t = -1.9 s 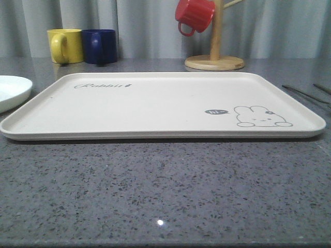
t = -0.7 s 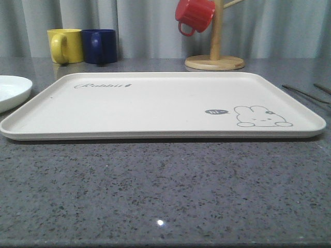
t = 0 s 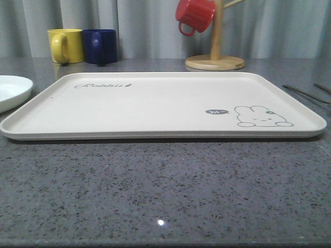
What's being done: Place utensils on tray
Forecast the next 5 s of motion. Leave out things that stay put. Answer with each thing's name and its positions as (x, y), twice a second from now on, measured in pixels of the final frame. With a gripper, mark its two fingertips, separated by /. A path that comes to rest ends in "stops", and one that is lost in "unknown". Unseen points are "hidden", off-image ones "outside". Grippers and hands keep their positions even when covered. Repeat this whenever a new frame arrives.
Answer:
white plate: (11, 93) (11, 93) (11, 93) (11, 93) (11, 93) (11, 65) (35, 46) (84, 57) (118, 95) stops
robot's left gripper: outside outside outside outside outside outside outside outside (58, 53)/(58, 53) (49, 57)/(68, 50) outside

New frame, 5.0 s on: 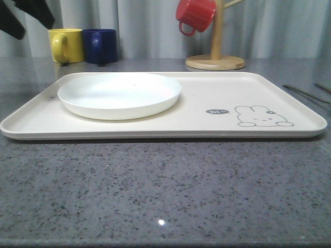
metal fork: (311, 97) (311, 97) (311, 97) (311, 97) (311, 97) (311, 97) (311, 97) (311, 97) (311, 97) (313, 88) (280, 68)
robot's right gripper: outside outside outside outside outside outside outside (319, 71)/outside (303, 93)/outside (312, 94)/(317, 94) (277, 47)/(281, 47)

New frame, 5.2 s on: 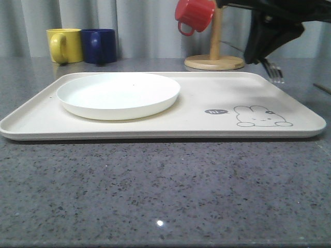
metal fork: (257, 59) (229, 82) (207, 101) stops
pair of metal chopsticks: (324, 89) (324, 89) (324, 89) (324, 89) (324, 89) (324, 89) (323, 89) (319, 74) (299, 71) (269, 84) (240, 97)
robot's right gripper: (243, 49)/(246, 50) (196, 87)/(200, 88) (190, 88)/(204, 91) (205, 46)/(230, 51) (329, 44)/outside outside outside outside (268, 49)/(275, 51) (222, 78)/(228, 79) (218, 83)/(225, 84)

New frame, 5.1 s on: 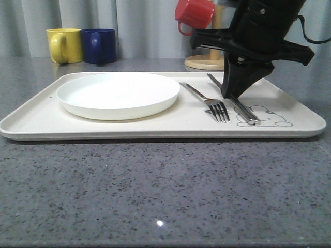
metal spoon: hidden hidden hidden hidden hidden hidden hidden (320, 22) (279, 75) (266, 102) (265, 105)
robot's right gripper: (219, 84)/(225, 85) (215, 80)/(235, 84) (325, 37)/outside outside outside outside outside outside (255, 61)/(258, 61) (248, 89)/(251, 90) (243, 75)/(264, 77)

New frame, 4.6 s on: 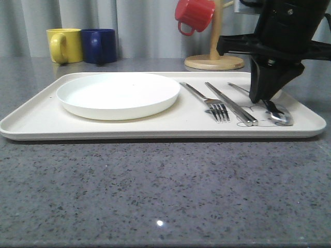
robot's right gripper: (245, 89)/(254, 90) (249, 59)/(270, 61) outside outside outside outside outside outside outside outside outside

